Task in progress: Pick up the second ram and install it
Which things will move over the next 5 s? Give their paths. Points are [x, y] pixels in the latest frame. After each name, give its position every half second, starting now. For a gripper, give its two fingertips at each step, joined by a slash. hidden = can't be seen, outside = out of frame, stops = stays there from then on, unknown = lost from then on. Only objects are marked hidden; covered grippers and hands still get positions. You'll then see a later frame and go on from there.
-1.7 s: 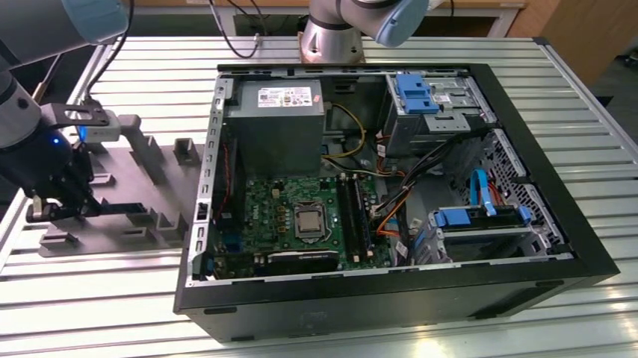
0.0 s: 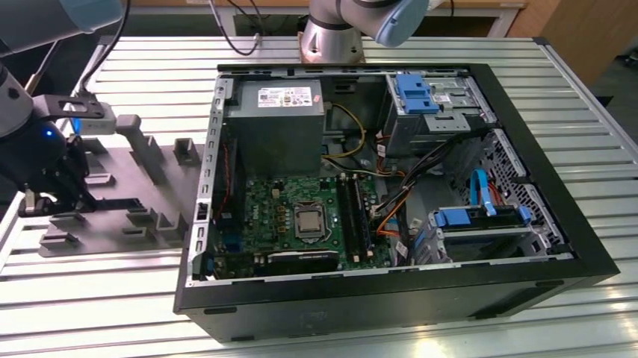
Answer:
blue RAM stick: [93, 206] [91, 204] [90, 202] [88, 201] [86, 199] [85, 197] [83, 196] [82, 194] [80, 192] stops
gripper: [92, 209]/[91, 212] [90, 208]/[89, 210] [88, 206]/[87, 209] [87, 205]/[86, 207] [85, 203]/[84, 205] [83, 201]/[82, 204] [82, 200]/[81, 203] [80, 198]/[79, 201] [79, 197]/[78, 199] [77, 195]/[76, 198] [75, 193]/[74, 196]

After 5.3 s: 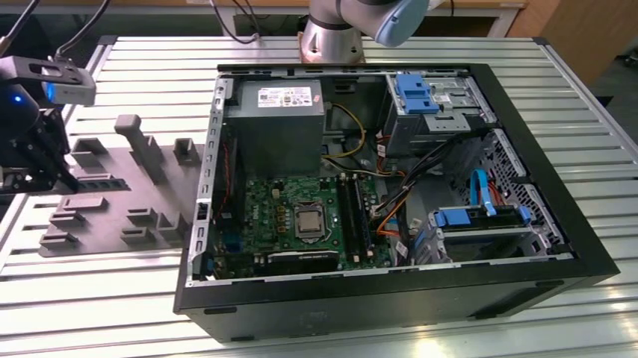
blue RAM stick: [76, 187] [73, 184] [70, 180] [66, 176] [62, 171] [57, 166] [53, 161] [49, 156] [45, 151] [40, 145] [33, 138]
gripper: [73, 192]/[72, 194] [71, 189]/[70, 192] [68, 186]/[67, 189] [63, 182]/[62, 184] [58, 177]/[57, 179] [53, 172]/[52, 175] [49, 167]/[47, 170] [44, 163]/[43, 166] [40, 159]/[38, 161] [34, 153]/[33, 156] [27, 146]/[26, 149]

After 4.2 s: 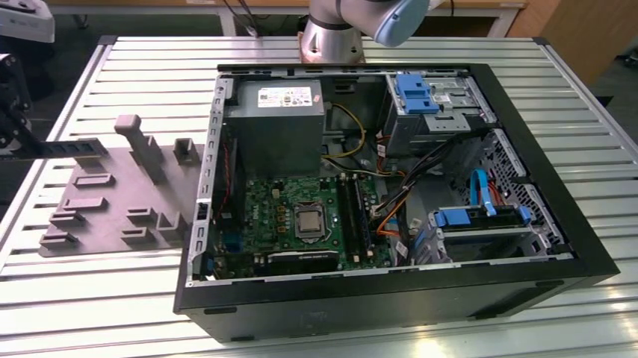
blue RAM stick: [44, 149] [37, 142] [30, 135] [23, 128] [17, 121] [14, 118] [14, 118] [17, 118] [19, 118] [22, 118] [25, 118]
gripper: [38, 156]/[36, 159] [32, 150]/[30, 153] [25, 143]/[23, 146] [18, 136]/[16, 139] [11, 129]/[9, 132] [8, 126]/[6, 129] [8, 126]/[7, 129] [11, 126]/[9, 129] [14, 126]/[12, 129] [16, 126]/[14, 129] [20, 126]/[18, 129]

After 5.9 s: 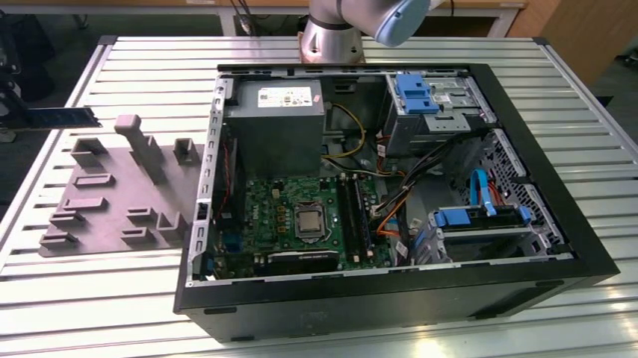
blue RAM stick: [32, 118] [36, 118] [39, 118] [43, 118] [46, 118] [50, 118] [54, 118] [58, 117] [63, 117] [67, 117] [71, 117]
gripper: [27, 126]/[25, 129] [31, 126]/[29, 129] [34, 126]/[33, 128] [38, 125]/[37, 128] [42, 125]/[40, 128] [46, 125]/[44, 128] [50, 125]/[48, 128] [54, 125]/[52, 128] [58, 125]/[57, 128] [64, 125]/[62, 127] [68, 125]/[66, 127]

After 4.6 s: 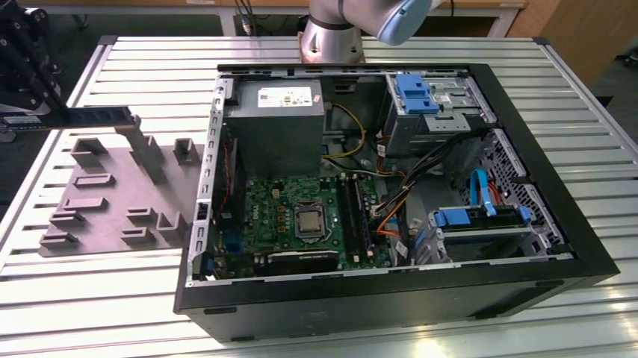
blue RAM stick: [68, 117] [72, 117] [77, 117] [82, 117] [87, 117] [92, 116] [96, 116] [101, 116] [106, 116] [110, 116] [114, 116]
gripper: [64, 125]/[63, 127] [68, 125]/[67, 127] [73, 124]/[72, 127] [78, 124]/[77, 127] [85, 124]/[83, 127] [90, 124]/[89, 127] [95, 124]/[94, 127] [100, 124]/[99, 126] [105, 124]/[104, 126] [109, 123]/[108, 126] [113, 123]/[112, 126]

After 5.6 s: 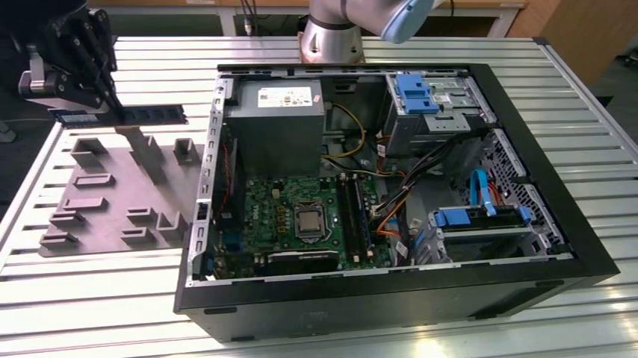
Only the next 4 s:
blue RAM stick: [120, 115] [123, 115] [127, 115] [131, 115] [135, 115] [139, 115] [142, 115] [147, 114] [150, 114]
gripper: [118, 123]/[117, 126] [122, 123]/[121, 126] [125, 123]/[124, 126] [129, 123]/[128, 126] [133, 123]/[132, 125] [137, 123]/[136, 125] [141, 123]/[140, 125] [145, 122]/[144, 125] [148, 122]/[148, 125]

